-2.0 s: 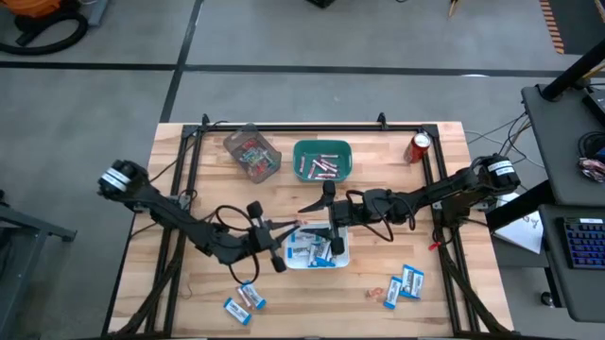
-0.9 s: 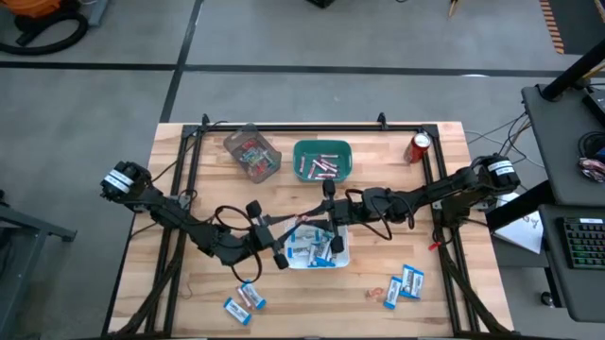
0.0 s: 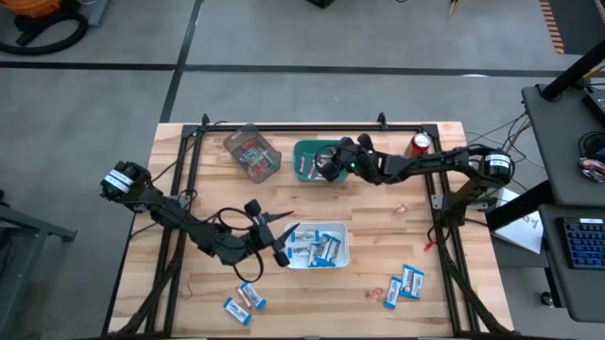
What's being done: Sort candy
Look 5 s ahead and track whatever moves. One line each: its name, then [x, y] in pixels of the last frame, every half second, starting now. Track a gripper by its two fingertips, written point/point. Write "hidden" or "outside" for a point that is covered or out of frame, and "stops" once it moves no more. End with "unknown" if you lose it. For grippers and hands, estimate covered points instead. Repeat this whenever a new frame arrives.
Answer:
red candy in clear wrapper: [401, 209] [401, 209] [401, 209] [401, 209] hidden hidden hidden hidden hidden [324, 231] [318, 238]
robot's left gripper: [294, 212]/[299, 222] [294, 211]/[299, 221] [289, 216]/[293, 226] [264, 227]/[265, 234] [261, 222]/[262, 229] [260, 221]/[261, 228] [260, 221]/[261, 228] [264, 223]/[265, 230] [277, 229]/[277, 237] [287, 236]/[286, 247] [295, 235]/[296, 252]
robot's right gripper: [330, 150]/[334, 146] [328, 151]/[336, 145] [321, 166]/[327, 159] [339, 218]/[342, 211] [394, 216]/[402, 210] [395, 214]/[403, 208] [393, 216]/[399, 212] [392, 214]/[392, 214] [357, 210]/[357, 210] [323, 230]/[323, 229] [311, 248]/[311, 248]

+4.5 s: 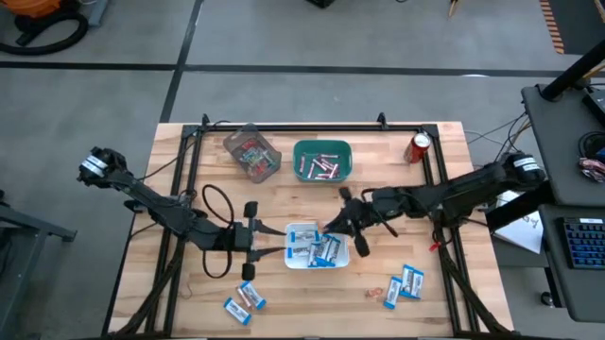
red candy in clear wrapper: [324, 231] [318, 238] [311, 246] [307, 247] [304, 240] [289, 218] hidden hidden [258, 157] stops
robot's left gripper: [287, 236]/[286, 247] [295, 235]/[296, 252] [305, 232]/[306, 248] [306, 240]/[306, 246] [303, 240]/[303, 240] [277, 204]/[277, 204] [246, 156]/[246, 156] [236, 143]/[236, 143] [237, 140]/[239, 142] [235, 140]/[237, 143] [252, 158]/[255, 163]
robot's right gripper: [323, 230]/[323, 229] [311, 248]/[311, 248] [311, 250]/[311, 250] [311, 250]/[311, 250] [310, 246]/[309, 246] [308, 226]/[309, 217] [309, 225]/[310, 215] [309, 226]/[310, 216] [310, 226]/[311, 216] [315, 227]/[317, 218] [339, 234]/[343, 227]

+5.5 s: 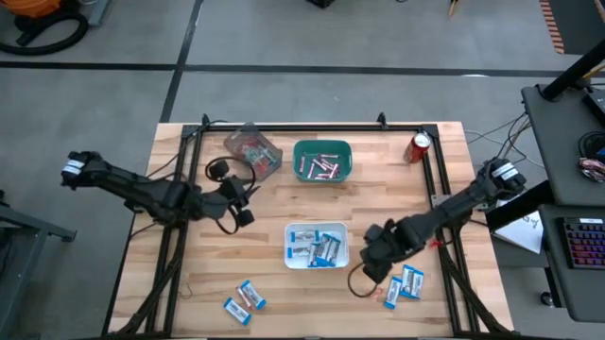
blue and white candy bar: [416, 284] hidden hidden hidden hidden hidden hidden [350, 238] [330, 239] [322, 243] [318, 246]
robot's left gripper: [257, 180]/[259, 185] [256, 180]/[259, 185] [256, 180]/[259, 185] [256, 180]/[259, 185] [256, 180]/[259, 185] [257, 180]/[259, 185] [260, 184]/[263, 188] [264, 193]/[266, 199] [263, 215]/[264, 221] [262, 223]/[262, 229] [256, 248]/[255, 254]
robot's right gripper: [381, 263]/[386, 256] [415, 286]/[423, 281] [421, 288]/[429, 285] [414, 288]/[425, 284] [416, 288]/[420, 287] [421, 285]/[422, 285] [388, 253]/[389, 253] [346, 238]/[346, 237] [326, 236]/[326, 235] [323, 238]/[324, 229] [321, 238]/[322, 226]

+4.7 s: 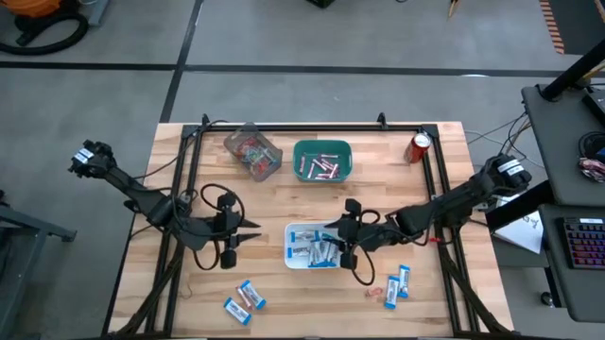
blue and white candy bar: [252, 295] [252, 295] [252, 295] [252, 295] [253, 291] [253, 281] [259, 264] [272, 238] [285, 231] [288, 232] [297, 234]
robot's left gripper: [260, 227]/[261, 233] [251, 260]/[250, 265] [244, 282]/[241, 293] [252, 285]/[249, 296] [252, 284]/[249, 294] [251, 284]/[250, 285] [253, 261]/[253, 262] [265, 230]/[265, 231] [281, 226]/[282, 227] [286, 229]/[286, 230] [284, 226]/[286, 234]
robot's right gripper: [323, 238]/[325, 228] [319, 238]/[319, 226] [319, 238]/[319, 225] [319, 238]/[320, 226] [319, 238]/[320, 226] [319, 237]/[319, 224] [317, 238]/[318, 225] [299, 239]/[300, 226] [291, 238]/[292, 225] [292, 232]/[292, 230] [297, 232]/[297, 231]

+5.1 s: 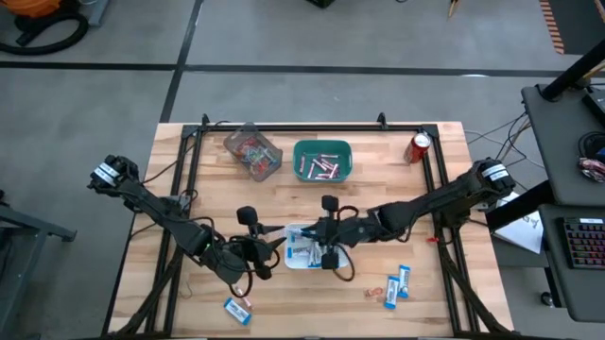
blue and white candy bar: [300, 234] [310, 243] [308, 250] [308, 250] [308, 250] [308, 250] [308, 250] hidden hidden hidden hidden
pink candy roll: [244, 297] [244, 297] [244, 297] [244, 297] hidden hidden [252, 286] [262, 256] [270, 243] [273, 240] [276, 233]
robot's left gripper: [284, 227]/[286, 236] [278, 231]/[279, 240] [266, 260]/[264, 269] [250, 281]/[246, 289] [248, 292]/[244, 300] [243, 292]/[241, 296] [244, 288]/[244, 288] [261, 253]/[261, 253] [268, 241]/[268, 241] [272, 235]/[272, 236] [271, 232]/[273, 238]
robot's right gripper: [302, 232]/[302, 231] [316, 241]/[316, 235] [316, 245]/[316, 231] [317, 245]/[317, 231] [319, 244]/[319, 231] [319, 244]/[319, 231] [315, 245]/[315, 232] [294, 252]/[293, 237] [275, 250]/[275, 235] [274, 241]/[274, 237] [274, 240]/[274, 237]

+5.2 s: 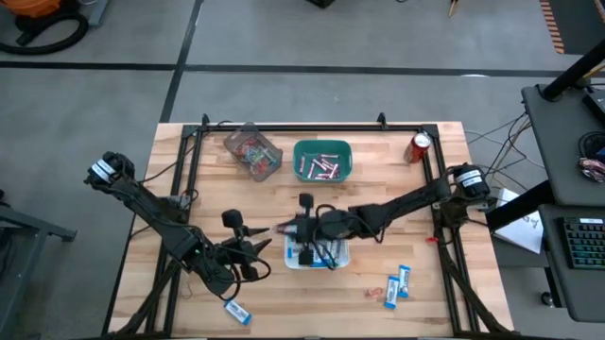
pink candy roll: [277, 229] hidden hidden [312, 173] stops
blue and white candy bar: [404, 280] [404, 280] [404, 280] [404, 280] [404, 280] [404, 280] hidden [404, 280] [403, 279] [398, 270] [391, 253]
robot's left gripper: [269, 229]/[272, 238] [262, 222]/[265, 230] [262, 222]/[265, 230] [262, 222]/[265, 230] [262, 222]/[265, 230] [261, 214]/[264, 222] [261, 213]/[264, 220] [261, 213]/[264, 220] [260, 208]/[263, 215] [260, 208]/[263, 215] [263, 218]/[265, 223]
robot's right gripper: [276, 230]/[276, 228] [309, 160]/[310, 158] [308, 159]/[314, 153] [316, 220]/[318, 212] [357, 268]/[362, 259] [377, 281]/[385, 273] [405, 279]/[417, 275] [402, 275]/[413, 272] [401, 269]/[407, 266] [396, 254]/[399, 253] [392, 239]/[392, 239]

